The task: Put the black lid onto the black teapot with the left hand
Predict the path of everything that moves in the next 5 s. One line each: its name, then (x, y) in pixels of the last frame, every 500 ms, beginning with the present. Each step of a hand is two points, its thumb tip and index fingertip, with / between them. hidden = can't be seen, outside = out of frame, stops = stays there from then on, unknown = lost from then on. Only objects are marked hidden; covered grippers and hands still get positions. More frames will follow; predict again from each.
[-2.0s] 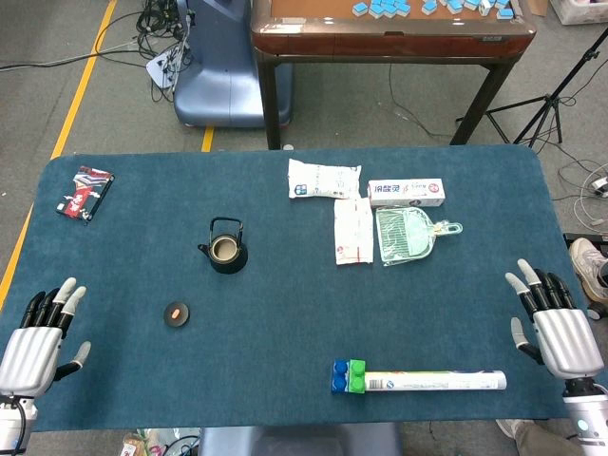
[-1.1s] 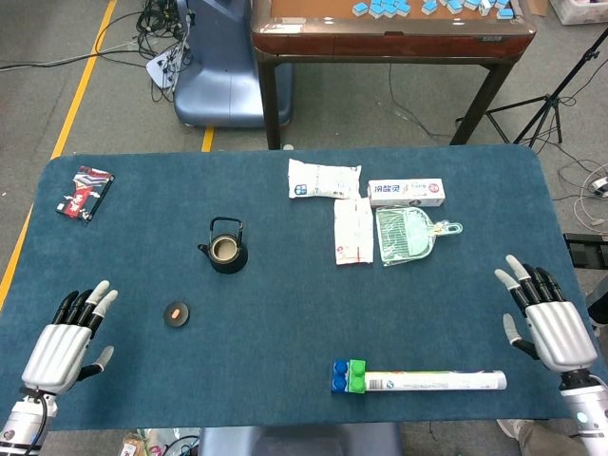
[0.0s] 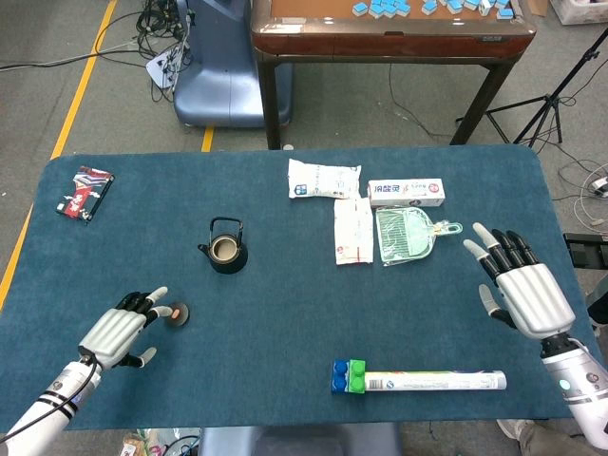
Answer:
left robot hand: (155, 350)/(172, 312) (177, 340)/(196, 303) (193, 329)/(213, 293) (192, 324)/(211, 287) (184, 324)/(203, 284) (178, 327)/(196, 284) (173, 331)/(191, 290) (170, 332)/(188, 293) stops
right robot hand: (482, 286)/(465, 241) (481, 277)/(464, 234) (485, 278)/(468, 234) (485, 282)/(467, 237) (481, 284)/(462, 240) (478, 289)/(459, 244) (476, 292)/(456, 248) (474, 294)/(454, 250) (472, 296)/(452, 252) stops

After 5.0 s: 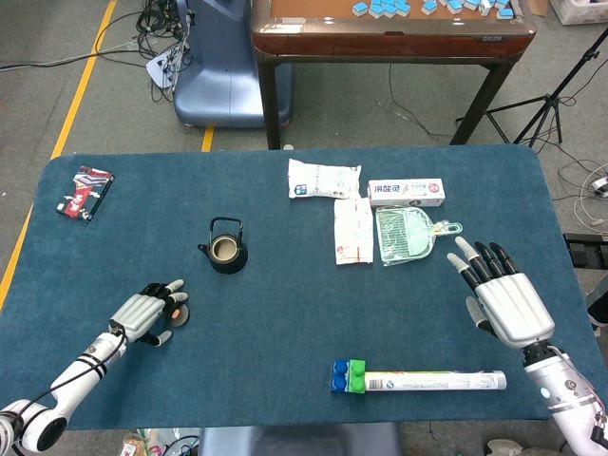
black round lid: (176, 314) (176, 314) (176, 314) (176, 314) (176, 314) (176, 315) (174, 316) (170, 316) (167, 311) (174, 301) (191, 296)
left robot hand: (170, 333)/(187, 296) (172, 331)/(188, 296) (172, 331)/(188, 297) (173, 330)/(188, 299) (173, 329)/(188, 300) (173, 329)/(188, 301) (171, 331)/(186, 302) (167, 330)/(182, 302) (164, 325)/(180, 296) (170, 315)/(186, 287) (186, 310)/(204, 281)

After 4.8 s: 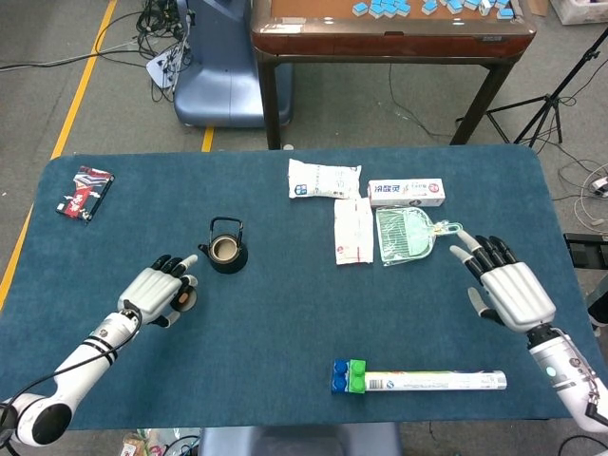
black round lid: (183, 298) (204, 292) (221, 284) (231, 272) (236, 262) (243, 256) (247, 250) (248, 246) (240, 244) (235, 243) (235, 243)
left robot hand: (179, 313)/(196, 284) (198, 305)/(217, 278) (215, 298)/(234, 270) (226, 285)/(244, 258) (231, 276)/(249, 250) (238, 269)/(256, 243) (243, 263)/(260, 239) (243, 258)/(260, 235) (235, 256)/(253, 233) (230, 256)/(248, 233) (230, 256)/(248, 233)
right robot hand: (471, 289)/(451, 247) (477, 285)/(458, 243) (483, 280)/(465, 238) (482, 276)/(464, 235) (485, 274)/(468, 233) (486, 271)/(471, 230) (487, 267)/(472, 226) (485, 265)/(471, 224) (480, 265)/(466, 225) stops

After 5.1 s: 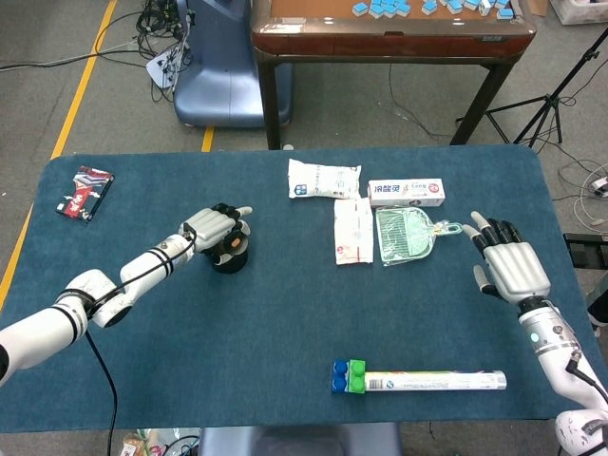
left robot hand: (230, 256)/(248, 233) (224, 256)/(243, 234) (221, 256)/(239, 234) (221, 256)/(240, 233) (221, 256)/(241, 229) (216, 258)/(237, 229) (209, 264)/(230, 234) (208, 269)/(228, 238) (208, 272)/(227, 242) (212, 275)/(230, 246) (214, 276)/(231, 249)

